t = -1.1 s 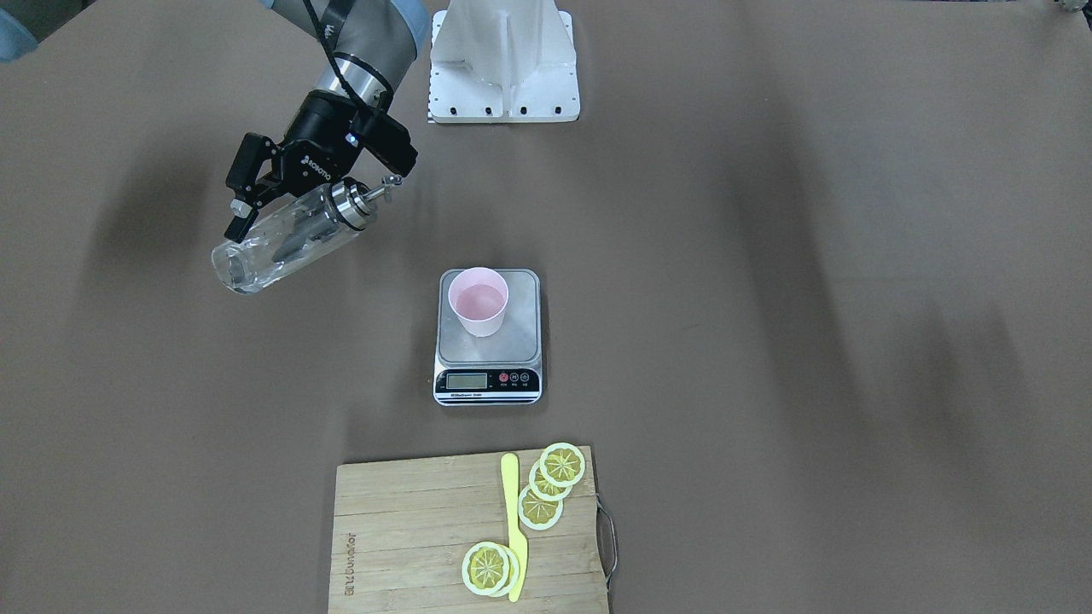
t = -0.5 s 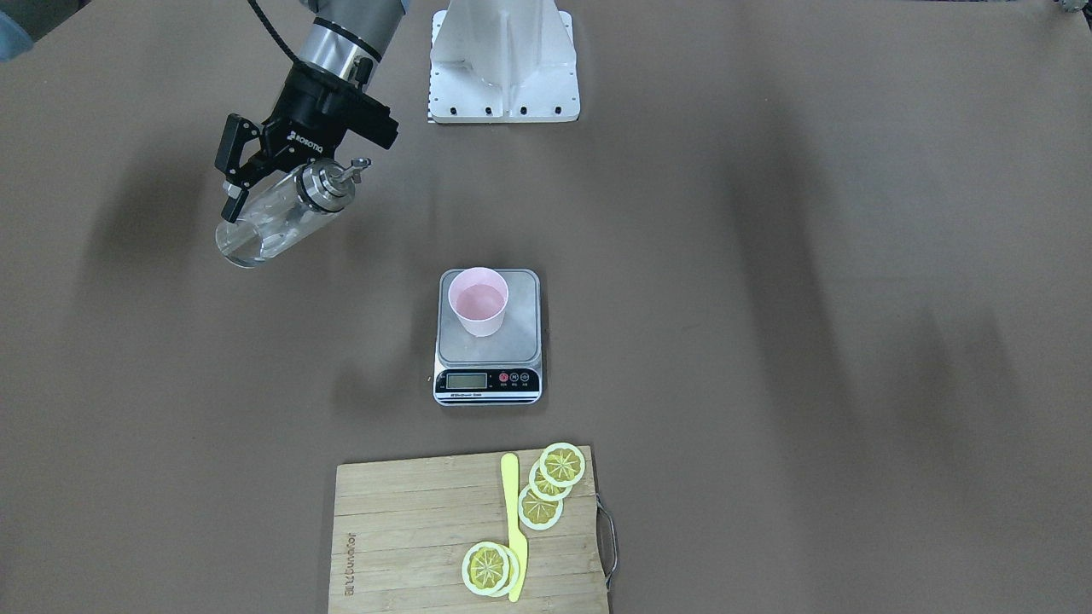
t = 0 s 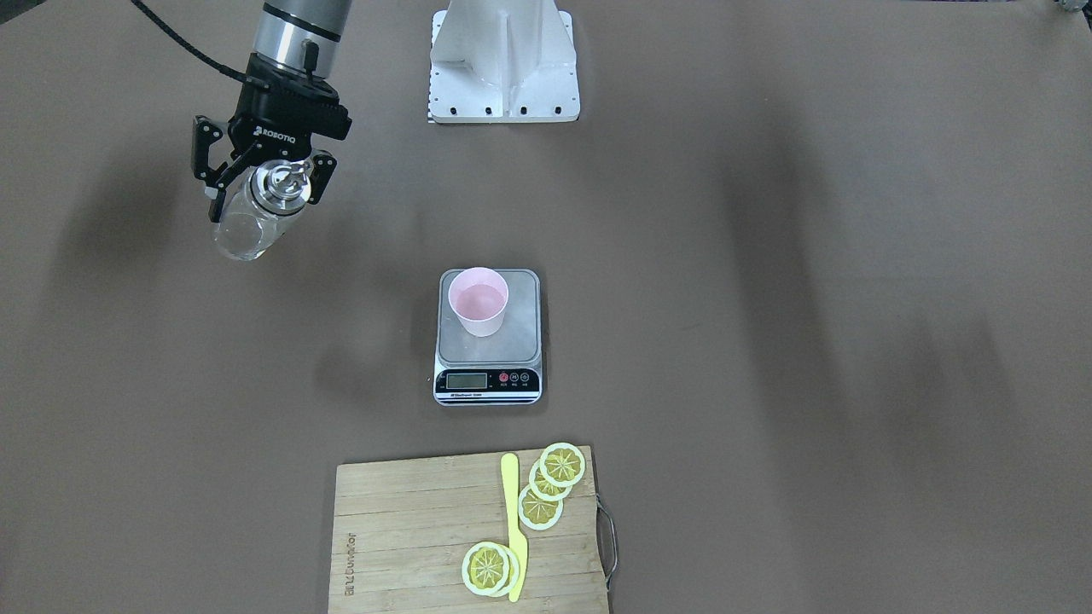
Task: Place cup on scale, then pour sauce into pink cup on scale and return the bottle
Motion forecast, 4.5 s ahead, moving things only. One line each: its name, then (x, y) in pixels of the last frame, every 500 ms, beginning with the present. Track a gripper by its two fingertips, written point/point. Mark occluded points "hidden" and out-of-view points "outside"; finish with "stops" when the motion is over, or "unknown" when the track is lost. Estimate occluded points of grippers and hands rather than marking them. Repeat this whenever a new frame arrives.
clear glass sauce bottle with metal spout: (263, 208) (233, 246) (207, 277) (208, 252) stops
black two-finger gripper: (215, 218)/(305, 208) (186, 239)/(262, 231) (160, 259)/(219, 254) (158, 270)/(176, 268) (150, 263)/(177, 259) (142, 250)/(192, 242) (133, 237)/(206, 225) outside outside outside

